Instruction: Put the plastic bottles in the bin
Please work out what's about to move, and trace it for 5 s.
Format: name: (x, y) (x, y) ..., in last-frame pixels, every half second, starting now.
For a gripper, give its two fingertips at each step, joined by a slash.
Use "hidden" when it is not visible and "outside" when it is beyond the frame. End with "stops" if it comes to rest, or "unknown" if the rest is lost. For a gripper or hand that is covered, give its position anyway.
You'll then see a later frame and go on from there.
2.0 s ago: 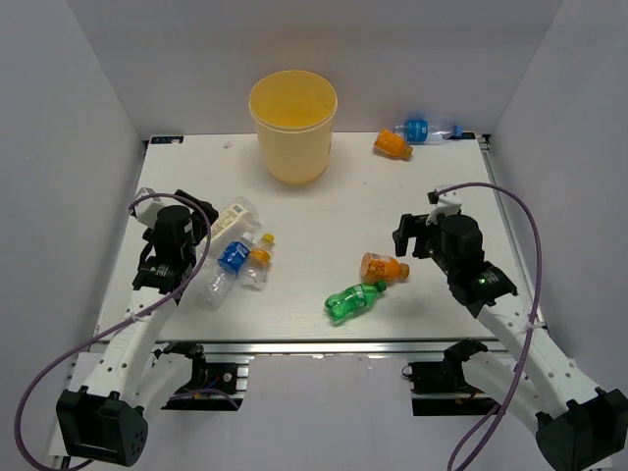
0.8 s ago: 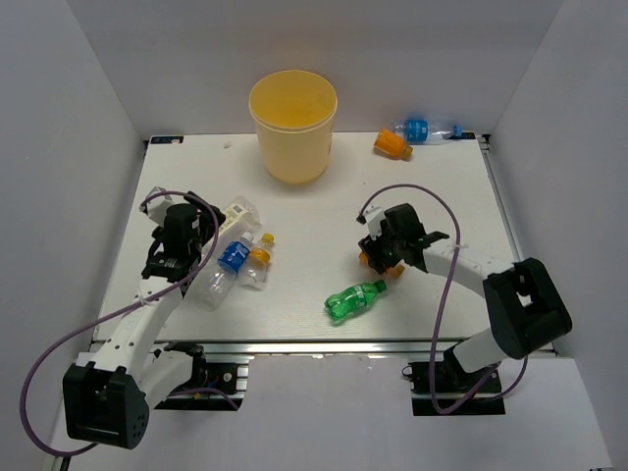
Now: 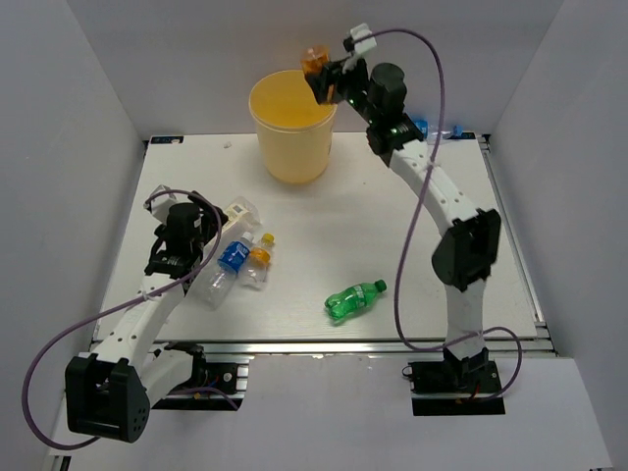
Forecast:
orange bottle with printed label: (320, 73) (307, 117) hidden hidden hidden hidden hidden hidden hidden hidden hidden
clear bottle with yellow cap: (258, 262) (258, 262) (258, 262) (258, 262) (259, 262) (266, 250) (278, 155) (286, 93) (298, 120) stops
robot's left gripper: (196, 231)/(218, 210) (206, 230)/(229, 211) (244, 242)/(270, 230) (245, 251)/(275, 246) (246, 259)/(276, 257) (259, 250)/(279, 250) (268, 142)/(289, 137) (270, 87)/(299, 78) (261, 82)/(293, 75) (237, 193)/(267, 185) (221, 208)/(250, 197)
robot's right gripper: (307, 76)/(328, 66) (285, 79)/(312, 69) (326, 126)/(355, 113) (372, 219)/(401, 214) (393, 227)/(424, 227) (397, 226)/(428, 227) (397, 229)/(428, 229) (387, 236)/(417, 232) (355, 267)/(371, 243) (355, 303)/(361, 273) (350, 308)/(357, 280)

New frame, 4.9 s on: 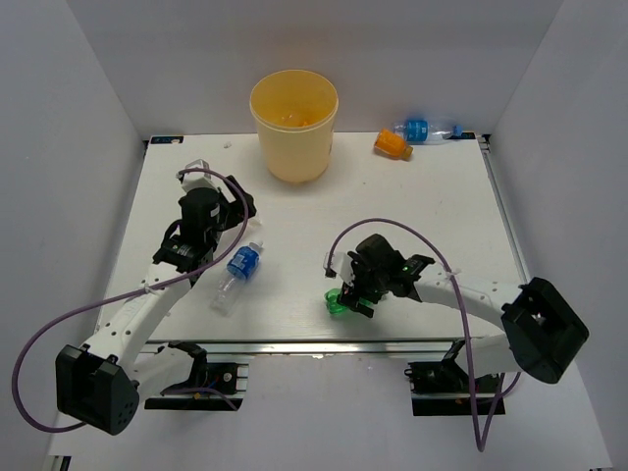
green bottle: (352, 298) (338, 257) (317, 143) (301, 75) hidden (316, 115) stops
blue-label bottle with white cap: (237, 277) (237, 277) (237, 277) (237, 277) (237, 277) (237, 277) (238, 276) (251, 264) (268, 203) (278, 106) (286, 85)
robot's left gripper: (221, 209)/(250, 197) (215, 207)/(244, 194) (214, 211)/(243, 198) (212, 211)/(241, 198) (217, 212)/(246, 199) (223, 226)/(251, 213) (221, 267)/(251, 256) (236, 280)/(265, 274) (260, 240)/(277, 237) (274, 114)/(292, 108) (268, 88)/(296, 76)
robot's right gripper: (351, 309)/(357, 280) (340, 287)/(348, 266) (308, 142)/(330, 125) (280, 71)/(310, 59) (282, 76)/(311, 59) (345, 178)/(375, 164) (377, 213)/(408, 208) (380, 219)/(411, 213) (388, 218)/(420, 213) (395, 218)/(428, 216) (395, 219)/(427, 216)

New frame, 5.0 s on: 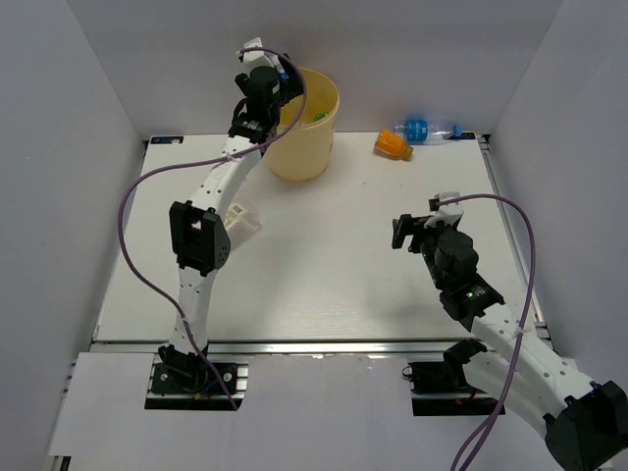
blue-label bottle with white cap: (286, 83) (290, 122) stops
large clear bottle with cream label: (224, 234) (224, 234) (224, 234) (224, 234) (224, 234) (224, 234) (225, 232) (209, 222) (217, 200) (232, 123) (277, 91)
robot's left gripper: (268, 86)/(297, 74) (231, 94)/(267, 94) (185, 231)/(211, 210) (174, 289)/(184, 257) (189, 274)/(185, 244) (192, 279)/(184, 250) (193, 274)/(186, 251) (193, 267)/(191, 260) (187, 249)/(186, 242) (192, 170)/(192, 162) (238, 121)/(245, 98)

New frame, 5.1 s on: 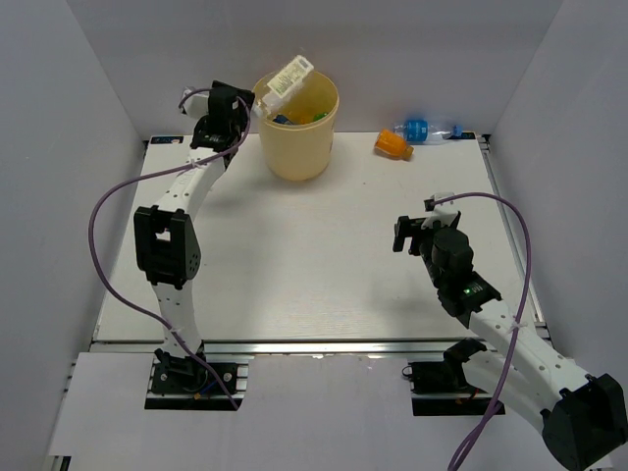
large clear bottle with cream label: (285, 87) (290, 109) (290, 110) (290, 110) (290, 110) (290, 110) (290, 110) (289, 110) (287, 101) stops
plain orange bottle: (394, 145) (394, 145) (394, 145) (393, 146) (391, 149) (391, 150) (369, 112) (301, 98) (308, 119) stops
robot's left gripper: (239, 121)/(248, 93) (227, 123)/(240, 95) (200, 220)/(217, 195) (197, 235)/(216, 211) (184, 233)/(204, 208) (182, 233)/(201, 208) (180, 233)/(198, 207) (182, 227)/(203, 203) (186, 224)/(207, 200) (192, 216)/(213, 193) (196, 215)/(218, 192)
robot's right gripper: (396, 224)/(429, 221) (393, 227)/(425, 223) (393, 189)/(422, 185) (386, 149)/(411, 142) (382, 150)/(403, 137) (382, 151)/(399, 141) (371, 78)/(394, 67) (297, 86)/(321, 69) (372, 81)/(400, 75) (414, 120)/(436, 131) (421, 127)/(431, 148)

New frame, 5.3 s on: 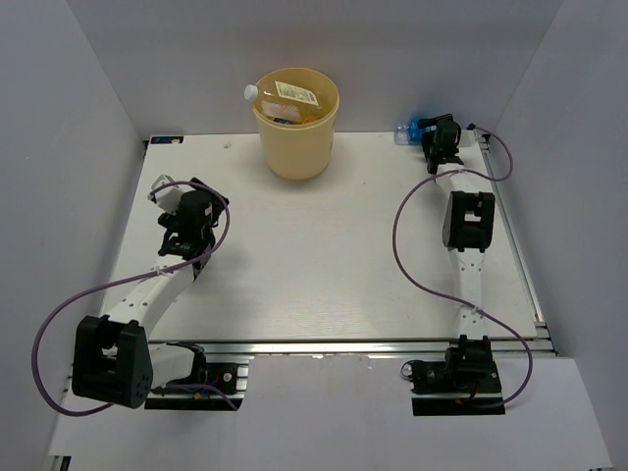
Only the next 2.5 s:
blue-label bottle with blue cap: (430, 132) (430, 122) (431, 112) (333, 65) (301, 93) (299, 104)
robot's left gripper: (194, 215)/(214, 193) (200, 212)/(220, 190) (197, 210)/(216, 187) (171, 219)/(189, 194) (173, 220)/(191, 195) (179, 222)/(198, 197)
robot's right gripper: (423, 121)/(428, 143) (434, 126)/(435, 136) (424, 105)/(432, 113) (313, 50)/(327, 47) (300, 78)/(330, 70) (333, 75)/(367, 69)

